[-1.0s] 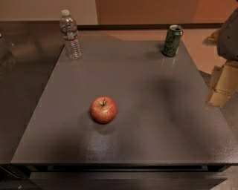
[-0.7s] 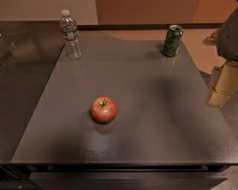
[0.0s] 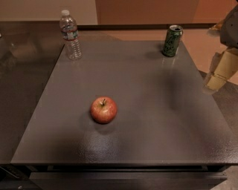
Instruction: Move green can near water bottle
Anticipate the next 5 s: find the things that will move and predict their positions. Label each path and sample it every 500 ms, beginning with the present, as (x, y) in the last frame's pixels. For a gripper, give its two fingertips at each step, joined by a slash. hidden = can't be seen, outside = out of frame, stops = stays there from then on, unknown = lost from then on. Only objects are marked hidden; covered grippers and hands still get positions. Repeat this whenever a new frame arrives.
green soda can: (173, 41) (173, 41) (173, 41) (173, 41) (173, 41) (173, 41) (173, 41) (173, 41) (171, 41) (168, 39) (162, 33)
robot gripper with tan fingers: (207, 91)/(209, 32) (200, 79)/(210, 31) (193, 70)/(209, 31) (185, 64)/(205, 31) (178, 57)/(197, 31) (171, 52)/(188, 29) (165, 48)/(179, 28) (162, 45)/(172, 31) (161, 42)/(167, 33) (159, 38)/(164, 29) (152, 33)/(159, 24)

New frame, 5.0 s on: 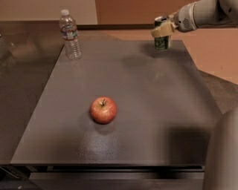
green soda can: (162, 33) (152, 32) (141, 32) (132, 33) (123, 33) (114, 34) (104, 35) (95, 37) (91, 40) (93, 42) (94, 44)
robot gripper with tan fingers: (152, 33)/(159, 24) (141, 32)/(148, 22) (130, 32)/(137, 22) (121, 31)/(128, 22) (113, 30)/(120, 22) (103, 30)/(111, 23) (93, 32)/(101, 24) (85, 34)/(93, 26) (80, 37)/(88, 29) (79, 43)/(90, 29) (78, 49)/(91, 29)

